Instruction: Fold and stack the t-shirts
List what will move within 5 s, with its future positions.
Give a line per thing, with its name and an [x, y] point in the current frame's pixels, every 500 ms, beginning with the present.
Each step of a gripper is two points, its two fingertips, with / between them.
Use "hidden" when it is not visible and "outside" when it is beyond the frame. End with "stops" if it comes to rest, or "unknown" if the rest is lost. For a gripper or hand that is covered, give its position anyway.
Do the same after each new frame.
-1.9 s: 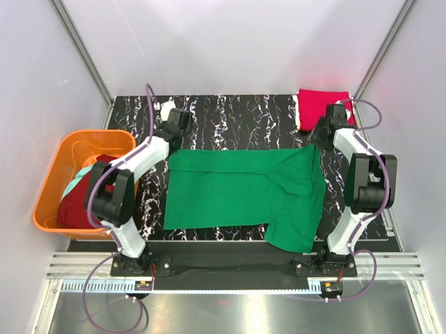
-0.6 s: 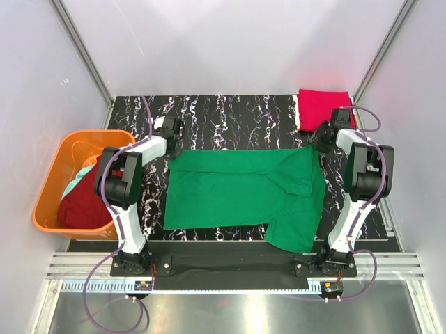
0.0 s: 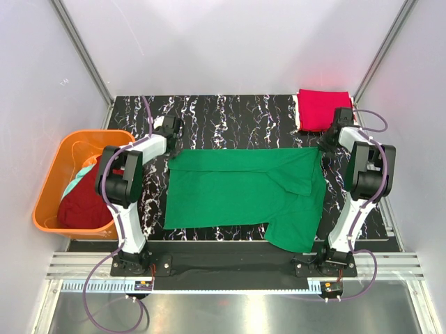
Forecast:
robot's left gripper: [172, 156]/[172, 155] [171, 156]/[172, 155] [177, 152]/[181, 150] [176, 161]/[180, 159] [178, 160]/[182, 159] [189, 161]/[195, 159] stops
robot's right gripper: [320, 149]/[320, 149] [320, 148]/[320, 148] [321, 144]/[331, 152] [282, 168]/[293, 173] [277, 180]/[285, 184] [278, 188]/[284, 190] [278, 153]/[285, 156] [276, 158]/[285, 162] [272, 168]/[277, 170] [272, 169]/[278, 171] [275, 173]/[275, 173]

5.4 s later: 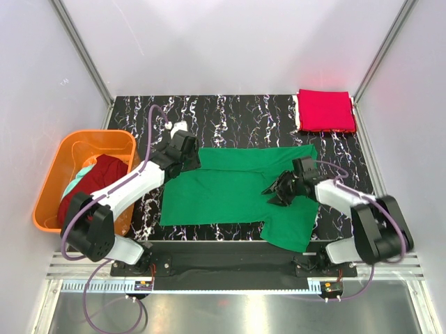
robot's left gripper: [191, 163]/[198, 162] [235, 168]/[242, 169] [264, 174]/[270, 175] [263, 175]/[268, 175] [264, 181]/[270, 181] [266, 182]/[270, 182] [266, 183]/[266, 183] [265, 180]/[265, 180] [263, 183]/[265, 183] [236, 157]/[245, 157] [191, 157]/[199, 156]
robot's right gripper: [263, 192]/[268, 199] [300, 151]/[312, 160] [298, 162]/[312, 171] [292, 168]/[305, 177] [293, 170]/[305, 179] [295, 172]/[304, 178] [301, 177]/[301, 177] [305, 183]/[305, 183] [304, 187]/[307, 190] [307, 149]/[319, 158] [305, 150]/[310, 153]

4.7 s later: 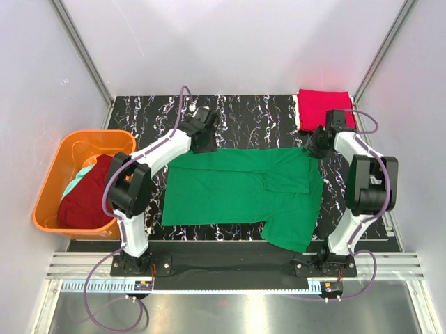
green t-shirt: [246, 190] [245, 188] [243, 179] [242, 176] stops
robot's left gripper: [204, 151]/[213, 150] [183, 161]/[191, 159] [181, 148]/[188, 145] [171, 144]/[184, 140] [158, 199]/[167, 195] [153, 200]/[162, 194] [153, 198]/[161, 193] [153, 198]/[162, 192] [163, 194]/[172, 190] [158, 209]/[166, 206] [154, 207]/[163, 203]
robot's right gripper: [304, 151]/[309, 155] [306, 148]/[313, 152] [302, 140]/[310, 145] [306, 141]/[321, 149] [295, 193]/[308, 202] [296, 210]/[308, 220] [299, 210]/[311, 219] [302, 209]/[313, 219] [301, 203]/[313, 213] stops

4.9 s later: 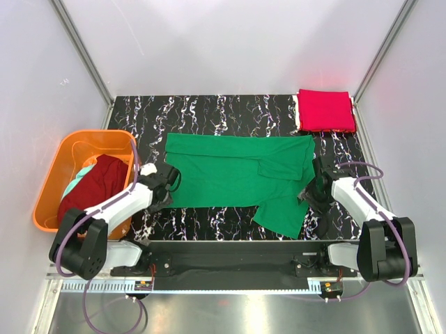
green t-shirt: [241, 176] [240, 176] [240, 176] [240, 176] [240, 177] [242, 176] [241, 170] [238, 163] stops
robot's left gripper: [154, 208]/[163, 204] [158, 203]/[158, 203] [157, 202]/[157, 202] [158, 202]/[158, 202] [159, 202]/[159, 202] [160, 205]/[160, 205] [165, 180]/[165, 180] [159, 173]/[159, 173] [162, 165]/[162, 165] [163, 162]/[163, 162] [153, 162]/[166, 155]
robot's right gripper: [300, 204]/[312, 214] [298, 205]/[310, 215] [298, 211]/[306, 218] [298, 214]/[304, 220] [300, 214]/[300, 214] [304, 212]/[304, 212] [305, 179]/[305, 179] [306, 165]/[306, 165] [303, 161]/[303, 161] [302, 157]/[302, 157] [301, 145]/[309, 150]

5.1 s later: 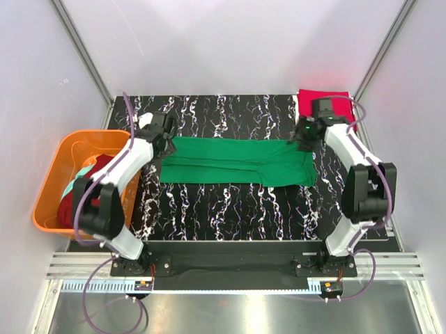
robot's left gripper: [155, 160]/[168, 153] [187, 176]/[191, 174] [191, 173]/[195, 172] [190, 173]/[194, 171] [188, 174]/[193, 171] [242, 164]/[247, 164] [251, 168]/[257, 167] [256, 166]/[262, 164] [257, 160]/[262, 158] stops
robot's right gripper: [287, 144]/[297, 149] [234, 179]/[237, 179] [236, 175]/[239, 176] [239, 170]/[243, 171] [243, 145]/[252, 146] [302, 155]/[315, 163] [299, 170]/[307, 177] [299, 172]/[306, 177] [299, 172]/[303, 176] [300, 148]/[307, 154] [297, 160]/[302, 165]

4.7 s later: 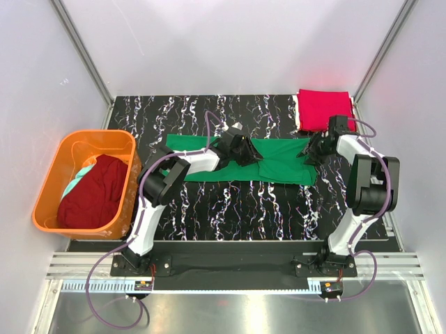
green t-shirt: [239, 159] [239, 159] [240, 159] [241, 159] [243, 159] [245, 157] [246, 156] [246, 157] [239, 164] [237, 181] [223, 171]
robot's left gripper: [258, 160]/[262, 158] [258, 160]/[262, 158] [258, 161]/[263, 158] [256, 164]/[262, 161] [257, 162]/[259, 161] [267, 159]/[269, 159] [253, 165]/[261, 163] [197, 163]/[206, 162] [187, 185]/[197, 183] [201, 221]/[212, 219] [192, 211]/[207, 207]
robot's right gripper: [298, 157]/[304, 162] [297, 161]/[302, 165] [300, 161]/[300, 161] [301, 159]/[301, 159] [304, 155]/[310, 160] [305, 143]/[312, 149] [287, 152]/[298, 159] [269, 143]/[284, 150] [264, 148]/[282, 155] [258, 159]/[276, 164] [231, 136]/[249, 136]

